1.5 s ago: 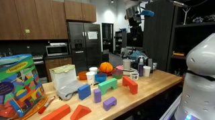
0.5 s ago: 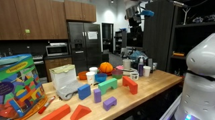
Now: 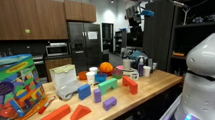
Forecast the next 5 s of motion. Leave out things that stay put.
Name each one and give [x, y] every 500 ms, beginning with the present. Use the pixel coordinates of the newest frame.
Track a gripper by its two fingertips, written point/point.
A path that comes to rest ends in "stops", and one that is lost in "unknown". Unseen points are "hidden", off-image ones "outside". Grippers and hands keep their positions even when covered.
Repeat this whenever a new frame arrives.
gripper: [140, 42]/[137, 44] [140, 43]/[137, 45] [136, 48]/[134, 50] [136, 53]/[131, 56] [137, 58]/[131, 62] [136, 61]/[129, 65] [136, 61]/[129, 65] [136, 61]/[129, 65] [135, 63]/[128, 67] [133, 70]/[124, 74] [132, 75]/[122, 78]

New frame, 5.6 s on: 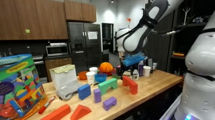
red arch block: [130, 84] [130, 84] [130, 84] [130, 84] [130, 84] [129, 84] [131, 83] [134, 78] [135, 76] [135, 73] [135, 70]
gripper: [131, 76]/[122, 80] [133, 76]/[124, 80] [136, 80]/[127, 82] [135, 81]/[126, 83] [131, 82]/[125, 83] [128, 81]/[124, 82] [130, 80]/[127, 82] [133, 75]/[130, 78] [133, 70]/[132, 73] [132, 71]/[133, 74] [131, 70]/[133, 73]

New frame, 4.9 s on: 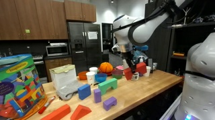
red arch block: [135, 70] [131, 70] [125, 67] [120, 66] [114, 69] [110, 70] [106, 70] [105, 71] [107, 71] [109, 72] [110, 74]
gripper: [131, 70]/[134, 73] [128, 70]/[130, 73] [122, 66]/[125, 69] [116, 65]/[119, 67] [111, 68]/[115, 70] [107, 69]/[110, 70] [103, 69]/[106, 71] [101, 68]/[103, 70] [103, 68]/[105, 70] [105, 71]/[108, 72] [108, 73]/[111, 74]

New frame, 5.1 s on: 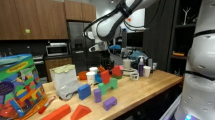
red arch block: [111, 74] [111, 74] [110, 75] [108, 75] [106, 74] [107, 74] [108, 74] [109, 74] stops
gripper: [108, 73]/[111, 74] [108, 73]/[112, 74] [107, 74]/[111, 75] [104, 75]/[108, 76] [103, 73]/[105, 75] [104, 72]/[106, 75] [105, 72]/[107, 74] [106, 73]/[109, 75] [106, 73]/[109, 75] [106, 74]/[109, 75] [106, 75]/[109, 77]

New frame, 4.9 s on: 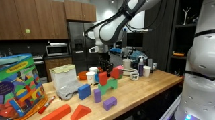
gripper: [106, 75]/[109, 77] [104, 75]/[107, 76] [103, 74]/[106, 75] [104, 73]/[106, 74] [104, 73]/[107, 74] [105, 74]/[108, 76] [105, 75]/[108, 76] [104, 74]/[110, 76] [104, 72]/[111, 75] [103, 70]/[110, 73] [104, 67]/[111, 71]

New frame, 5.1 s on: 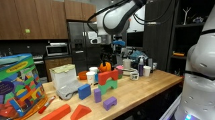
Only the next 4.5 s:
gripper: [105, 67]/[113, 71] [116, 66]/[123, 71] [130, 67]/[135, 73] [137, 68]/[139, 74] [137, 68]/[139, 74] [134, 74]/[139, 79] [127, 82]/[136, 86] [122, 86]/[131, 91] [122, 91]/[134, 96] [123, 97]/[138, 101]

